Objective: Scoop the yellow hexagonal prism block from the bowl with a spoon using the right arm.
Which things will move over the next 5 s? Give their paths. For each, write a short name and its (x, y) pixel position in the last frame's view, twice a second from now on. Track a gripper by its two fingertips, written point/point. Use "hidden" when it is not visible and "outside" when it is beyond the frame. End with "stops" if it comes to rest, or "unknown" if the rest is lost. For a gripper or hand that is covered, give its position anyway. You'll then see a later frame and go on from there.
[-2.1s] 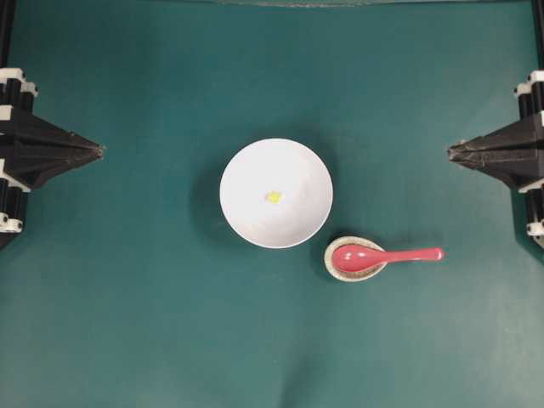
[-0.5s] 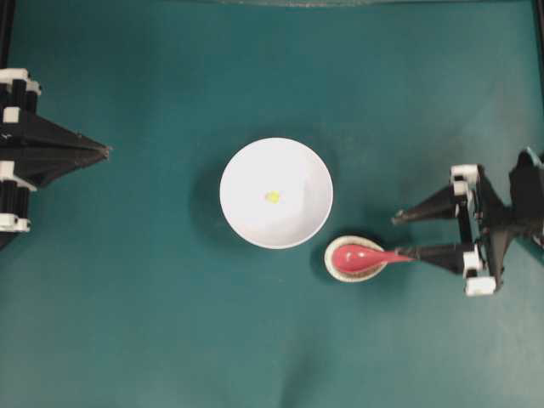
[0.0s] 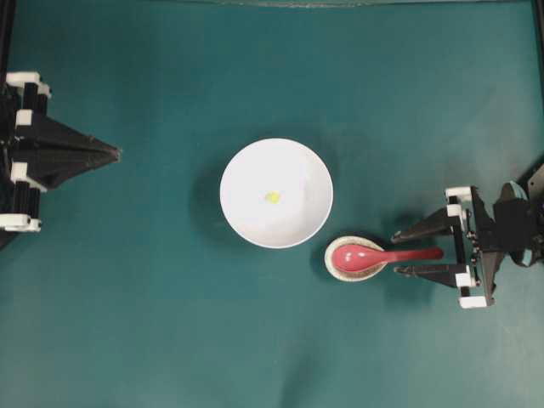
red spoon: (380, 257) (380, 257) (380, 256) (379, 253) (378, 253) (379, 254) (380, 254) (380, 255) (380, 256) (366, 239) (342, 208)
right gripper: (392, 239)/(394, 270) (391, 241)/(393, 272) (391, 243)/(393, 267) (392, 247)/(392, 261) (393, 248)/(393, 266) (392, 246)/(392, 267) (390, 244)/(391, 267) (390, 245)/(391, 265) (390, 247)/(391, 263) (380, 229)/(382, 246) (360, 194)/(358, 210)

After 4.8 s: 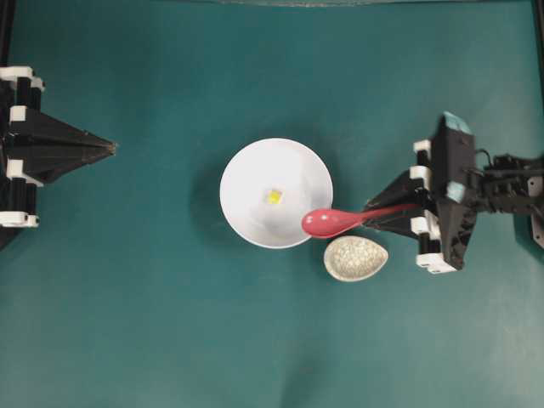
red spoon: (350, 219) (329, 190) (314, 190) (313, 191) (302, 192) (284, 190) (277, 184) (274, 179) (282, 174) (294, 150) (307, 142)
yellow hexagonal block: (275, 197) (275, 197) (275, 197) (275, 197) (268, 194) (256, 189) (251, 184) (250, 179) (257, 174) (266, 149) (284, 141)
left gripper: (116, 146)/(116, 151) (127, 151)/(127, 156) stops
right gripper: (365, 207)/(363, 223) (352, 174)/(350, 189) (330, 176)/(329, 187) (327, 178)/(326, 189) (316, 180)/(315, 191) (301, 179)/(299, 190) (294, 174)/(292, 185) (291, 169)/(289, 180) (304, 165)/(302, 178) (321, 139)/(320, 156) (336, 132)/(335, 150)

